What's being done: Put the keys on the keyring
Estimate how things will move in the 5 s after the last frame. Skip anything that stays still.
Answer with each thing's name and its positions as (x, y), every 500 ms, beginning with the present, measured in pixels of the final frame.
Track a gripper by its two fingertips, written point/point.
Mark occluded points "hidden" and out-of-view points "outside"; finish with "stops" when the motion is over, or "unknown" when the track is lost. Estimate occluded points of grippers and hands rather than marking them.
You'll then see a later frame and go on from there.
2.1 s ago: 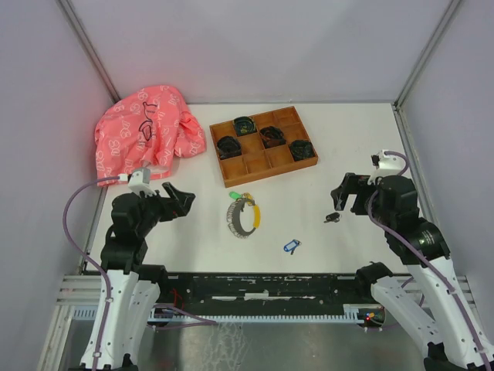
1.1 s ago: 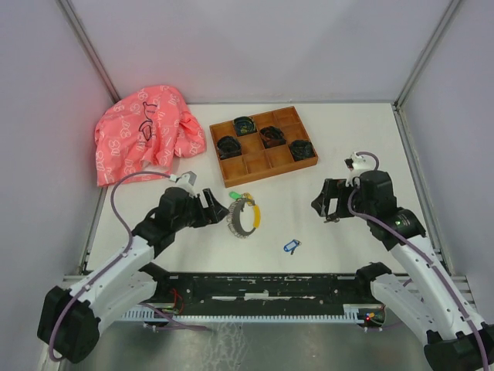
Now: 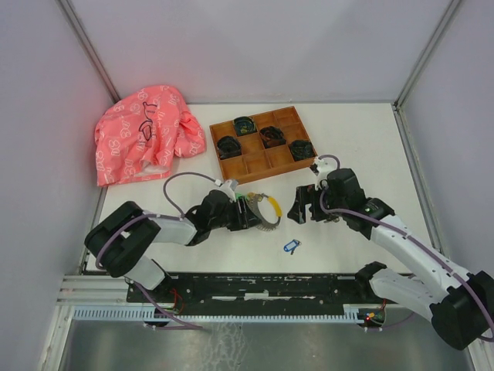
large keyring with yellow grip: (262, 211) (264, 211) (263, 212) (262, 212) (262, 214) (260, 218) (255, 226) stops
robot's left gripper: (252, 222)/(261, 221) (249, 212)/(259, 211) (221, 213)/(231, 208) (218, 216)/(228, 211) (224, 218)/(233, 213) (229, 214)/(237, 210) (230, 197)/(241, 196) (227, 203)/(240, 202) (229, 204)/(241, 203) (235, 205)/(246, 206) (239, 198)/(249, 202)
robot's right gripper: (289, 214)/(308, 209) (278, 223)/(294, 214) (254, 217)/(268, 206) (254, 219)/(263, 212) (259, 223)/(263, 220) (260, 223)/(262, 221) (260, 220)/(263, 216) (268, 221)/(276, 215) (271, 219)/(273, 217) (270, 208)/(271, 207) (269, 207)/(274, 200)

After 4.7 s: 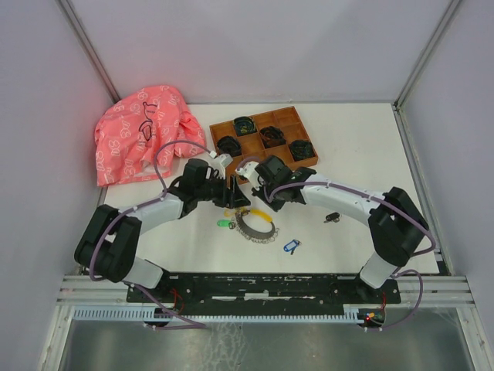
large keyring with yellow grip: (254, 225) (254, 225) (254, 225) (254, 223) (256, 220) (257, 216) (255, 214) (257, 210) (260, 203) (260, 196) (260, 192)
robot's left gripper: (239, 200)/(250, 203) (239, 200)/(251, 207) (243, 201)/(251, 212) (248, 207)/(252, 216) (250, 208)/(251, 210) (246, 213)/(248, 214) (247, 211)/(249, 212) (248, 208)/(251, 208) (249, 203)/(251, 203) (238, 190)/(248, 193) (248, 195)/(252, 200)
robot's right gripper: (270, 204)/(270, 204) (274, 207)/(286, 196) (294, 201)/(318, 192) (298, 196)/(323, 189) (293, 198)/(317, 190) (277, 214)/(296, 203) (270, 217)/(288, 206) (266, 206)/(284, 204) (264, 199)/(266, 199) (263, 192)/(265, 191) (261, 188)/(262, 187)

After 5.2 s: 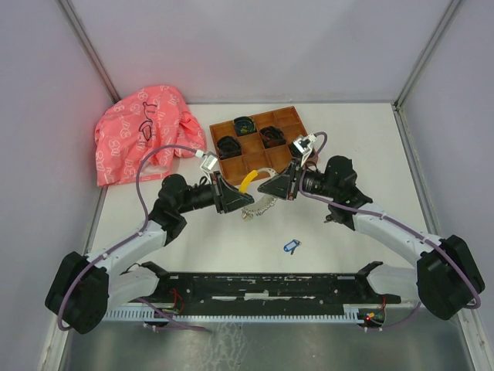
large keyring with yellow grip: (259, 192) (257, 194) (255, 188) (254, 182) (254, 177) (256, 180) (257, 180) (256, 181) (251, 192) (254, 210) (255, 217)
robot's left gripper: (253, 198)/(254, 199) (253, 201)/(253, 201) (253, 190)/(253, 190) (251, 183)/(251, 183) (254, 186)/(254, 186) (256, 188)/(256, 188) (257, 188)/(257, 188) (255, 188)/(255, 188) (247, 196)/(251, 196) (227, 203)/(237, 205) (229, 200)/(240, 208)
robot's right gripper: (259, 188)/(260, 186) (263, 189)/(266, 183) (271, 202)/(279, 190) (264, 213)/(270, 201) (262, 208)/(264, 203) (259, 206)/(261, 202) (258, 205)/(260, 200) (262, 202)/(262, 202) (262, 205)/(262, 205) stops

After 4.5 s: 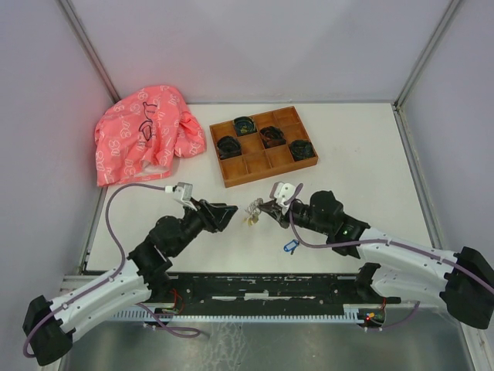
large keyring with yellow grip: (254, 211) (255, 217) (256, 223) (256, 229) stops
robot's left gripper: (226, 203)/(236, 205) (231, 201)/(242, 209) (242, 205)/(252, 216) (245, 205)/(253, 215) (248, 211)/(254, 224) (253, 219)/(253, 222) (255, 222)/(255, 224) (253, 223)/(253, 223) (252, 221)/(252, 221) (253, 218)/(253, 218) (251, 222)/(251, 222)
robot's right gripper: (258, 205)/(258, 205) (261, 209)/(261, 209) (258, 215)/(258, 215) (257, 216)/(257, 216) (257, 219)/(257, 219) (257, 221)/(257, 221) (256, 223)/(256, 223) (257, 224)/(258, 219) (265, 211)/(269, 199) (264, 220)/(265, 206) (258, 223)/(257, 215)

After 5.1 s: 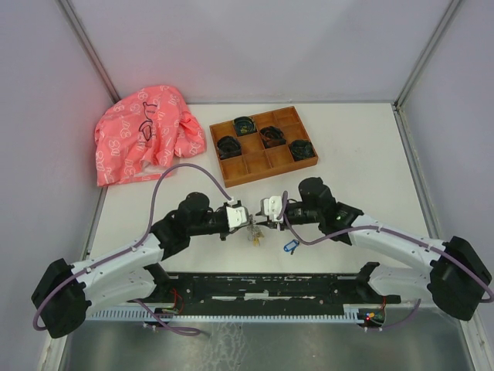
large keyring with yellow grip: (255, 230) (254, 230) (253, 231) (252, 230) (252, 231) (252, 231) (251, 232) (251, 233) (250, 231) (248, 225) (248, 220)
robot's left gripper: (251, 222)/(251, 222) (252, 223)/(252, 223) (249, 221)/(250, 224) (246, 218)/(248, 223) (248, 220)/(249, 223) (248, 220)/(249, 223) (249, 223)/(250, 225) (250, 226)/(250, 226) (247, 222)/(247, 222) (244, 214)/(244, 214) (242, 211)/(242, 211)
robot's right gripper: (256, 223)/(256, 216) (254, 222)/(254, 220) (253, 222)/(253, 222) (252, 221)/(252, 221) (252, 221)/(252, 221) (252, 223)/(252, 223) (252, 225)/(252, 225) (252, 225)/(252, 225) (266, 220)/(271, 208) (291, 230)/(303, 224) (298, 242)/(309, 241)

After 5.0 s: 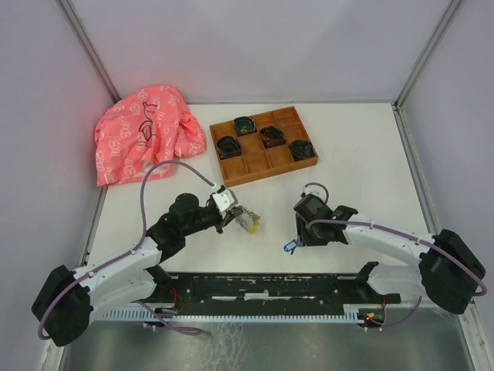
key with blue tag: (292, 247) (289, 243) (286, 241) (285, 238) (284, 236) (284, 235) (284, 235) (284, 235) (284, 235) (282, 236) (280, 228)
robot's right gripper: (298, 243)/(309, 243) (292, 240)/(299, 240) (287, 235)/(292, 234) (289, 231)/(289, 231) (283, 223)/(283, 223) (280, 227)/(282, 225) (279, 228)/(285, 225) (281, 229)/(285, 227) (280, 228)/(282, 227) (281, 229)/(281, 229) (280, 218)/(280, 218)

